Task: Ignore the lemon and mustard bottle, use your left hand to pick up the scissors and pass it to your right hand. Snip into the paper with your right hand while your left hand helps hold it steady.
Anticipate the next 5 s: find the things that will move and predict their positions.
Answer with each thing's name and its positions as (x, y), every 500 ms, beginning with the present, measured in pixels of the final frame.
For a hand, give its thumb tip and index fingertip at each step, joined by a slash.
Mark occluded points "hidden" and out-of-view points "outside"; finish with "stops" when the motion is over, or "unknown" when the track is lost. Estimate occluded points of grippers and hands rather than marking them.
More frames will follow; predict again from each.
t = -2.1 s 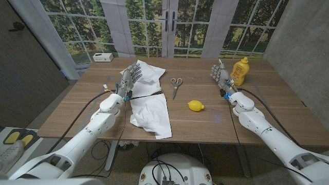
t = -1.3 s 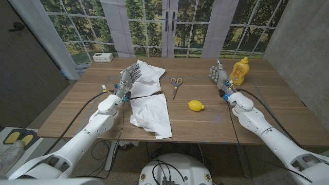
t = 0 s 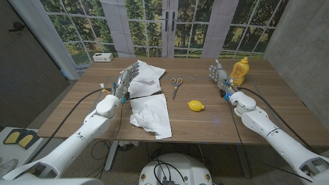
left robot hand: (136, 63)/(138, 62) (138, 61)/(141, 62) (142, 58)/(144, 60) (145, 59)/(145, 58) (149, 63)/(145, 57) (152, 66)/(146, 56) (154, 68)/(149, 56) (155, 71)/(153, 55) (158, 73)/(157, 58) (160, 74)/(162, 60) (162, 76)/(165, 62)
right robot hand: (216, 60)/(210, 66) (214, 60)/(209, 66) (211, 57)/(206, 63) (209, 56)/(205, 62) (208, 57)/(205, 63) (209, 57)/(206, 64) (211, 58)/(206, 64) stops

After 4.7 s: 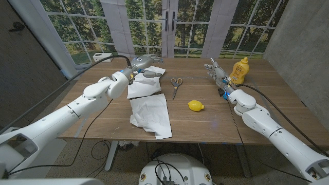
left robot hand: (161, 75)/(163, 61) (163, 76)/(167, 63) (165, 78)/(170, 64) (166, 80)/(172, 67) (168, 81)/(175, 69) (169, 83)/(177, 72) (171, 85)/(178, 75) (172, 86)/(180, 77) stops
right robot hand: (211, 58)/(205, 65) (213, 59)/(206, 65) (215, 59)/(208, 65) (216, 60)/(209, 66) (217, 60)/(210, 67) (218, 60)/(211, 67) (219, 60)/(211, 67) stops

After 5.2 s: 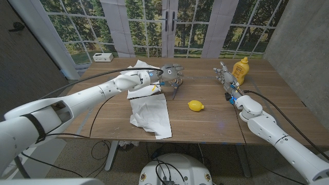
left robot hand: (174, 86)/(182, 79) (174, 87)/(182, 81) (173, 88)/(183, 83) (173, 88)/(184, 84) (172, 88)/(182, 84) (172, 89)/(184, 84) (172, 89)/(183, 84) stops

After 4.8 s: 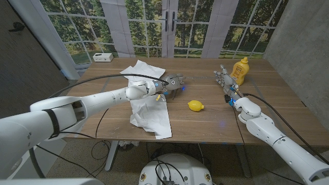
scissors with grey and orange handles: (176, 87) (176, 87) (175, 88) (174, 88) (174, 88) (174, 88) (175, 88) (175, 88) (175, 86) (175, 84) (174, 80)
left robot hand: (173, 89)/(182, 86) (173, 89)/(180, 86) (172, 89)/(179, 86) (172, 88)/(177, 86) (172, 89)/(177, 86) (172, 89)/(177, 86) (172, 89)/(177, 87) (172, 89)/(177, 87) (172, 87)/(177, 85) (172, 84)/(177, 82) (172, 81)/(177, 79)

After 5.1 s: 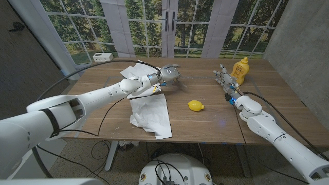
scissors with grey and orange handles: (174, 80) (174, 77) (173, 73) (173, 72) (174, 71) (175, 70) (176, 70) (177, 69) (178, 68) (179, 67) (180, 66)
left robot hand: (172, 81)/(177, 79) (172, 78)/(177, 76) (172, 75)/(176, 72) (173, 73)/(176, 71) (173, 72)/(176, 70) (174, 72)/(177, 69) (176, 71)/(178, 68) (177, 70)/(179, 68) (178, 70)/(180, 67) (179, 69)/(181, 66) (180, 69)/(181, 64)

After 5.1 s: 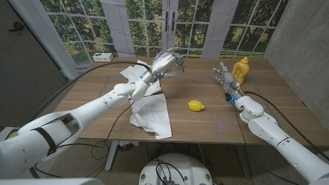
scissors with grey and orange handles: (180, 66) (180, 65) (181, 64) (181, 63) (181, 62) (180, 60) (179, 58) (178, 57) (175, 56) (172, 55) (171, 55)
left robot hand: (180, 68)/(181, 64) (180, 67)/(181, 63) (180, 66)/(181, 62) (180, 65)/(181, 61) (181, 64)/(181, 60) (180, 62)/(180, 58) (178, 61)/(178, 57) (177, 61)/(176, 56) (175, 60)/(173, 55) (173, 59)/(171, 54) (172, 58)/(169, 54)

